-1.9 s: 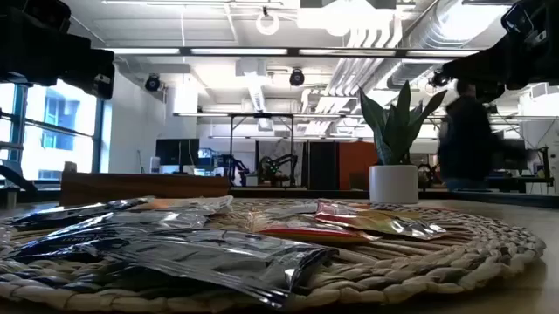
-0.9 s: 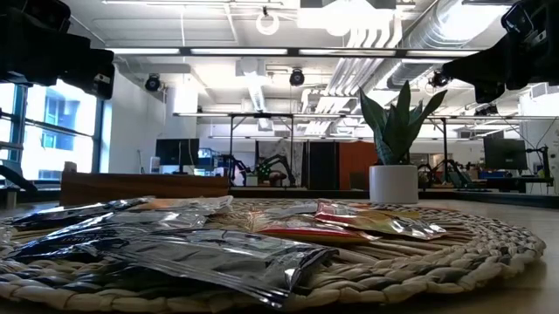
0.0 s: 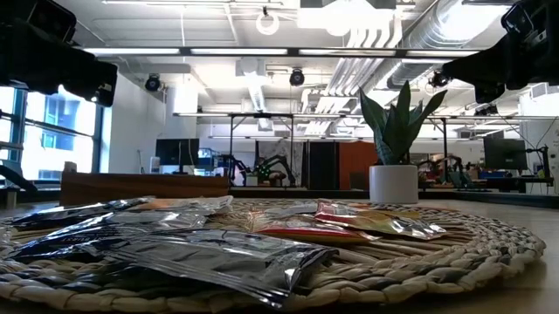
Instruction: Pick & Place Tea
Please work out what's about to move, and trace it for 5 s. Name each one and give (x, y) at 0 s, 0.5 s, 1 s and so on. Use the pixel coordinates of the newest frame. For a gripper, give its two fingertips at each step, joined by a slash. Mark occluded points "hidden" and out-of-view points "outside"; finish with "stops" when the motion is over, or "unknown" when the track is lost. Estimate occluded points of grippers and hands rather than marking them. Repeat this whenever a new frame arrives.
robot's left gripper: (113, 73)/(92, 62) (113, 73)/(92, 62) (113, 73)/(93, 62) (113, 73)/(93, 62) (113, 73)/(93, 62) (117, 70)/(97, 56) (144, 54)/(136, 43) (146, 41)/(139, 28) (147, 28)/(143, 14) (151, 37)/(148, 24) (151, 37)/(148, 24)
robot's right gripper: (442, 70)/(441, 71) (442, 70)/(441, 71) (442, 70)/(441, 71) (442, 70)/(441, 71) (441, 68)/(441, 68) (445, 64)/(444, 65) (445, 63)/(444, 63) (442, 35)/(440, 37) (411, 98)/(410, 104) (429, 190)/(430, 190) (430, 216)/(431, 214)

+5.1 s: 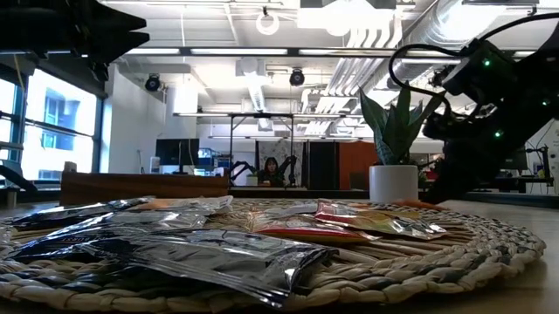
white and orange tea packet: (419, 205) (405, 195) (290, 94) (206, 151) (194, 160) (195, 167) (196, 175) (197, 181) stops
robot's left gripper: (151, 37)/(148, 24) (151, 37)/(148, 24) (151, 41)/(149, 29) (151, 43)/(149, 30) (151, 49)/(150, 37) stops
robot's right gripper: (427, 215)/(428, 214) (398, 185)/(398, 186) (297, 87)/(297, 87) (213, 136)/(213, 136) (201, 143)/(201, 143) (198, 146)/(200, 145) (213, 123)/(217, 119) (312, 96)/(313, 95) (315, 165)/(318, 165) (320, 196)/(323, 194) (323, 205)/(324, 205)

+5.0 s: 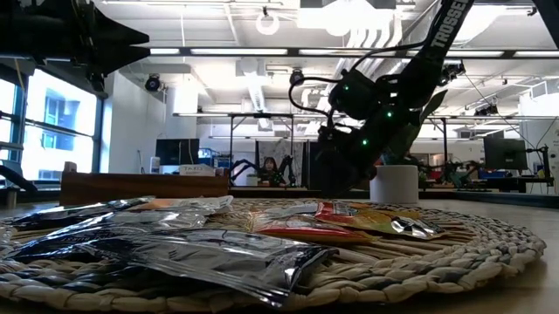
white and orange tea packet: hidden hidden hidden hidden (259, 145) (213, 144) (201, 163) (199, 176) (197, 181) stops
robot's right gripper: (323, 205)/(324, 205) (292, 153)/(292, 153) (315, 186)/(321, 185) (316, 207)/(320, 206) (270, 156)/(270, 156) (199, 110)/(199, 109) (189, 148)/(189, 143) (197, 137)/(198, 124) (253, 75)/(252, 70) (315, 147)/(306, 145) (322, 217)/(314, 210)

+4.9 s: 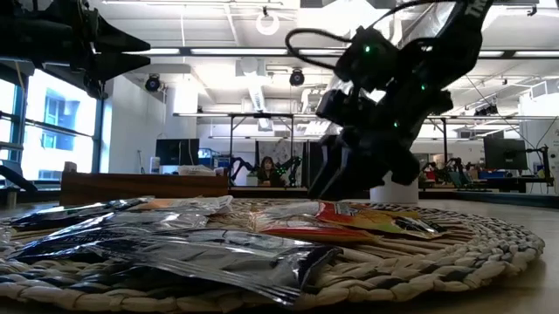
white and orange tea packet: (337, 205) (311, 172) (285, 140) (237, 116) (201, 140) (191, 167) (193, 173) (194, 178) stops
robot's left gripper: (151, 61)/(151, 48) (151, 62)/(151, 50) (151, 62)/(151, 50) (149, 64)/(151, 53) (149, 59)/(151, 47) (150, 57)/(151, 45) (150, 57)/(151, 45) (150, 57)/(151, 45) (151, 55)/(151, 42) (151, 49)/(150, 35) (151, 50)/(150, 35)
robot's right gripper: (321, 211)/(312, 204) (330, 221)/(327, 220) (291, 156)/(291, 156) (249, 74)/(249, 74) (196, 141)/(196, 141) (199, 150)/(199, 149) (193, 158)/(193, 156) (195, 160)/(196, 149) (212, 100)/(211, 93) (261, 94)/(254, 95) (234, 129)/(229, 135)

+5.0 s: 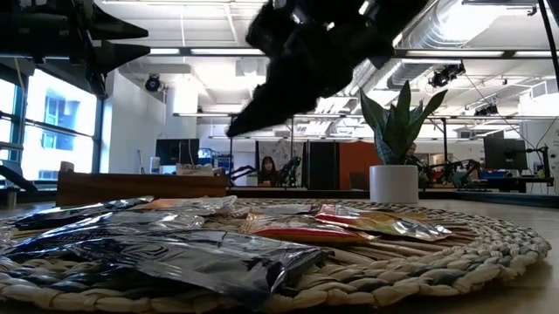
white and orange tea packet: (187, 203) (187, 203) (186, 204) (174, 186) (194, 138) (205, 139) (205, 152) (202, 154) (205, 156) (198, 170) (192, 177)
robot's left gripper: (151, 50)/(150, 35) (151, 49)/(150, 34) (151, 49)/(150, 34) (151, 49)/(150, 34) (151, 50)/(150, 35) (151, 55)/(151, 42) (151, 59)/(151, 46) stops
robot's right gripper: (234, 129)/(229, 135) (224, 186)/(226, 188) (229, 203)/(230, 206) (217, 193)/(217, 194) (225, 114)/(225, 114) (223, 115)/(223, 114) (221, 146)/(221, 146) (213, 137)/(213, 137) (219, 137)/(218, 136) (211, 138)/(208, 131) (216, 122)/(215, 116)

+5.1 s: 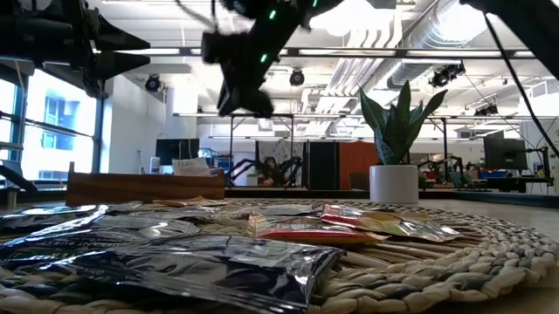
white and orange tea packet: (285, 210) (285, 210) (285, 210) (279, 210) (264, 189) (243, 154) (222, 119) (204, 95) (190, 128) (188, 146) (195, 155)
round woven placemat: (276, 257) (276, 257) (276, 257) (265, 254) (259, 250) (256, 244) (254, 238) stops
robot's right gripper: (221, 113)/(219, 108) (280, 72)/(279, 74) (303, 126)/(283, 125) (265, 196)/(230, 190) (262, 227)/(239, 223) (254, 219)/(253, 219) (200, 124)/(200, 124) (196, 65)/(196, 65) (175, 109)/(175, 109) (195, 138)/(195, 138) (198, 136)/(198, 136)

